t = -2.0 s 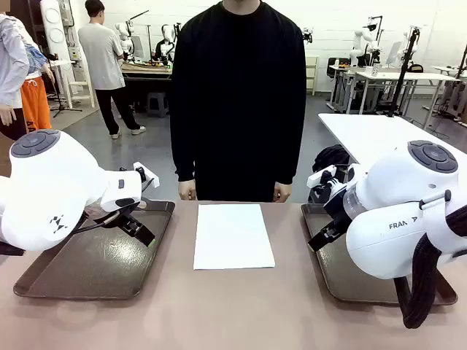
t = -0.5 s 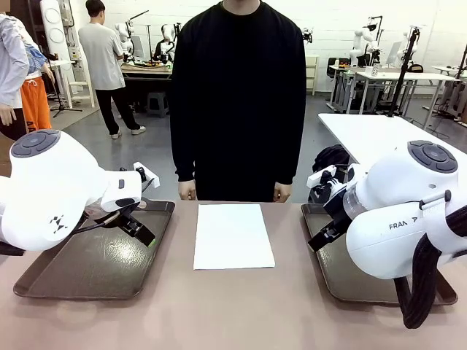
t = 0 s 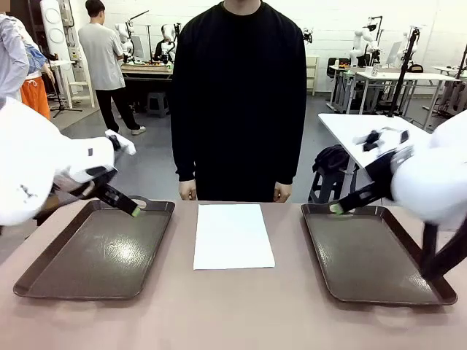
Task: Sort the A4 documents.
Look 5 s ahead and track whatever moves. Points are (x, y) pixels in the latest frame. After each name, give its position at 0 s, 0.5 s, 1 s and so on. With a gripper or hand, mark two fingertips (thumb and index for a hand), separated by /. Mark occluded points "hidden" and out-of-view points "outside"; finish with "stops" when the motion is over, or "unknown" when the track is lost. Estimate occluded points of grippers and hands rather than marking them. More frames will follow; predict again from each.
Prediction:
white A4 sheet: (232, 236) (232, 236) (232, 236) (232, 236) (232, 236) (232, 236) (232, 236) (232, 236) (234, 235) (230, 217) (226, 194)
hand on the left: (193, 199)/(188, 200) (193, 199)/(188, 200) (193, 199)/(188, 200) (195, 199)/(189, 200) (196, 199)/(190, 200) (199, 201)/(192, 203) (203, 203)/(194, 208) (205, 205)/(197, 209) (206, 203)/(201, 205) (204, 188)/(198, 190) (201, 170)/(193, 173)
hand on the right: (275, 200)/(280, 202) (276, 200)/(281, 202) (276, 200)/(282, 202) (275, 200)/(280, 202) (274, 200)/(279, 202) (268, 199)/(273, 204) (259, 197)/(264, 207) (257, 197)/(262, 208) (257, 197)/(262, 208) (255, 187)/(262, 196) (253, 175)/(261, 182)
robot's left gripper: (137, 215)/(113, 201) (100, 179)/(78, 168) (66, 171)/(44, 159) (56, 178)/(36, 166) stops
robot's right gripper: (362, 201)/(335, 212) (411, 186)/(392, 192) (434, 178)/(417, 184) (430, 176)/(413, 183) (426, 179)/(410, 187) stops

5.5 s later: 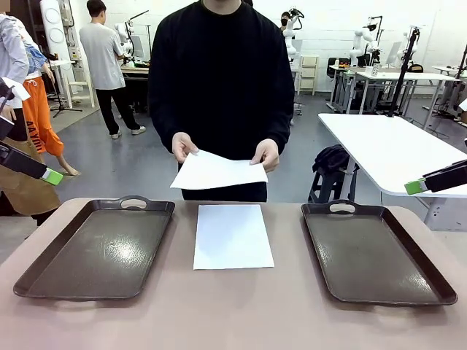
hand on the left: (198, 152)/(188, 156) (197, 155)/(188, 158) (193, 159)/(184, 160) (188, 160)/(179, 162) (192, 158)/(182, 160) (197, 157)/(187, 159) (199, 156)/(190, 159) (201, 156)/(193, 160) (204, 157)/(195, 160) stops
hand on the right: (251, 163)/(260, 167) (253, 165)/(262, 168) (291, 176)/(307, 180) (349, 192)/(375, 199) (348, 196)/(373, 205) (348, 198)/(372, 209) (347, 198)/(371, 209) (346, 198)/(370, 209) (345, 198)/(370, 209) (339, 198)/(369, 209) (336, 200)/(369, 209)
robot's right gripper: (427, 180)/(410, 188) (427, 180)/(410, 188) (427, 180)/(410, 188) (427, 180)/(410, 188) (427, 180)/(410, 188) (405, 170)/(388, 171) (331, 167)/(319, 147) (290, 181)/(282, 153) (267, 182)/(262, 152) (258, 185)/(254, 160) (251, 173)/(250, 161)

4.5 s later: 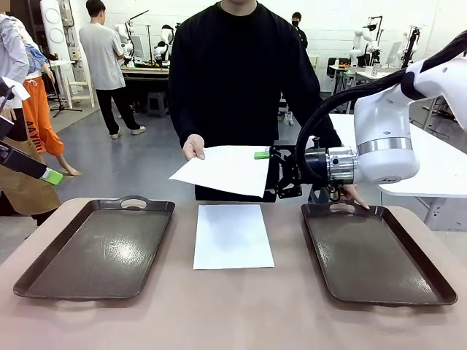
white A4 sheet: (225, 169) (227, 170) (225, 169) (223, 169) (222, 170) (223, 172) (236, 176) (284, 173) (312, 183) (324, 204) (335, 224)
hand on the left: (203, 158)/(195, 160) (204, 158)/(196, 161) (201, 158)/(193, 161) (198, 157)/(189, 162) (192, 157)/(188, 164) (192, 160)/(191, 167) (192, 173)/(199, 178) (191, 190)/(190, 193) (191, 197)/(186, 199) stops
hand on the right: (339, 198)/(369, 209) (336, 200)/(369, 209) (336, 200)/(368, 209) (336, 200)/(368, 209) (336, 200)/(367, 209) (333, 197)/(361, 205) (333, 196)/(359, 204) (333, 196)/(359, 204) (333, 195)/(358, 203) (333, 194)/(357, 202) (333, 193)/(356, 200)
robot's right gripper: (258, 185)/(254, 160) (251, 173)/(250, 161) (247, 168)/(247, 167) (245, 168)/(245, 168) (245, 167)/(244, 167) (245, 167)/(245, 167) (245, 167)/(245, 167) (288, 161)/(288, 160) (345, 162)/(345, 162) (344, 186)/(344, 186) (345, 211)/(345, 210)

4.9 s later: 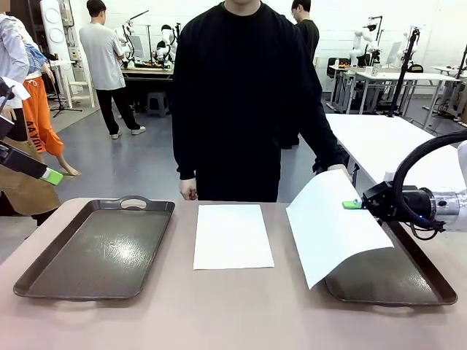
white A4 sheet: (333, 220) (342, 238) (358, 245) (369, 252) (373, 251) (368, 248) (369, 253) stops
hand on the right: (333, 193)/(356, 201) (333, 192)/(354, 198) (334, 194)/(355, 199) (334, 194)/(358, 203) (334, 194)/(358, 204) (334, 194)/(358, 203) (326, 193)/(347, 202) (285, 191)/(290, 194) (284, 193)/(288, 196) stops
robot's right gripper: (344, 207)/(344, 207) (353, 225)/(353, 225) (373, 232)/(373, 232) (384, 241)/(384, 241) (389, 241)/(389, 240) (385, 238)/(381, 233) (410, 243)/(393, 231) (429, 236)/(404, 223) stops

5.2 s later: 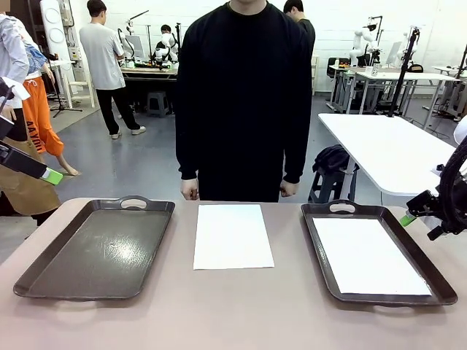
white A4 sheet: (232, 236) (232, 236) (232, 236) (232, 236) (232, 236) (232, 236) (232, 236) (233, 236) (233, 236) (233, 230) (230, 216)
hand on the left: (196, 198)/(189, 200) (196, 198)/(189, 200) (196, 198)/(190, 200) (200, 194)/(195, 197) (207, 188)/(205, 191) (210, 187)/(209, 192) (209, 195)/(205, 201) (208, 203)/(201, 211) (210, 202)/(203, 206) (211, 197)/(203, 199) (207, 186)/(200, 189)
hand on the right: (282, 194)/(286, 196) (282, 194)/(286, 196) (282, 194)/(286, 196) (280, 192)/(283, 196) (276, 190)/(279, 195) (270, 189)/(274, 197) (264, 192)/(269, 203) (258, 195)/(264, 209) (257, 195)/(263, 209) (256, 192)/(263, 205) (257, 185)/(262, 197)
robot's right gripper: (429, 236)/(404, 223) (440, 199)/(417, 193) (440, 165)/(431, 168) (441, 158)/(439, 164) stops

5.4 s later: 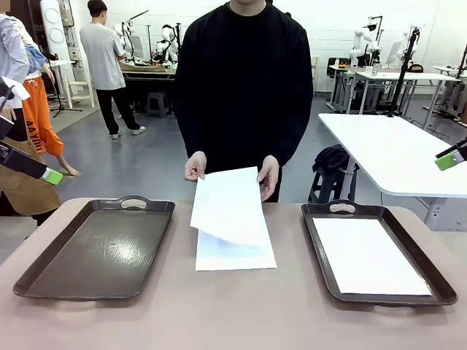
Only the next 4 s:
white A4 sheet: (228, 206) (236, 183) (237, 181) (238, 179) (237, 180) (233, 181) (230, 180) stops
hand on the left: (204, 178)/(197, 180) (213, 167)/(205, 170) (216, 166)/(207, 170) (219, 166)/(209, 169) (216, 166)/(207, 169) (210, 164)/(201, 168) (207, 164)/(198, 167) (205, 165)/(198, 168) (186, 167)/(188, 172)
hand on the right: (258, 180)/(262, 190) (258, 175)/(267, 175) (260, 174)/(269, 175) (262, 174)/(271, 174) (261, 174)/(270, 174) (256, 173)/(266, 174) (254, 173)/(264, 174) (255, 173)/(265, 173) (252, 171)/(262, 171)

